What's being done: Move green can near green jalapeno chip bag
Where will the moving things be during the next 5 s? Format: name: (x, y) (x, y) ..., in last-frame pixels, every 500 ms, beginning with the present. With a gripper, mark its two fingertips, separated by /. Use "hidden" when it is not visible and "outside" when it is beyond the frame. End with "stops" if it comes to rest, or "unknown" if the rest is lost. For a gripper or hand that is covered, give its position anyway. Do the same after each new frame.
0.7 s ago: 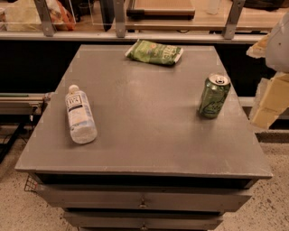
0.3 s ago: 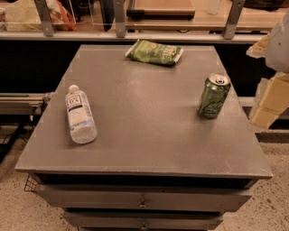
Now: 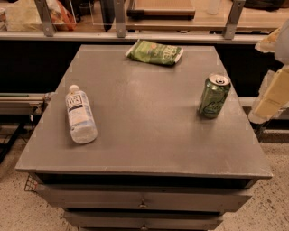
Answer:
green soda can: (214, 96) (214, 96) (214, 96) (214, 96) (214, 94) (214, 90) (215, 78) (212, 66) (199, 54) (191, 44) (191, 47)
robot gripper: (252, 119)/(256, 47) (245, 112)/(260, 52) (227, 113)/(244, 66) (211, 112)/(227, 72) (202, 104)/(216, 76) (199, 94)/(212, 76) (201, 82)/(214, 64) (198, 70)/(211, 52) (185, 56)/(199, 41) (177, 45)/(191, 34) (178, 47)/(191, 37)

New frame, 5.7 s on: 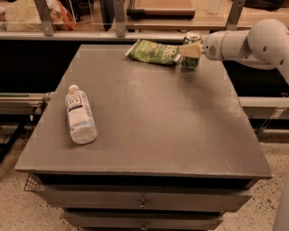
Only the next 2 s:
robot gripper: (179, 50)/(191, 42) (177, 53)/(190, 43) (173, 57)/(191, 43) (174, 60)/(195, 41) (185, 60)/(206, 41)

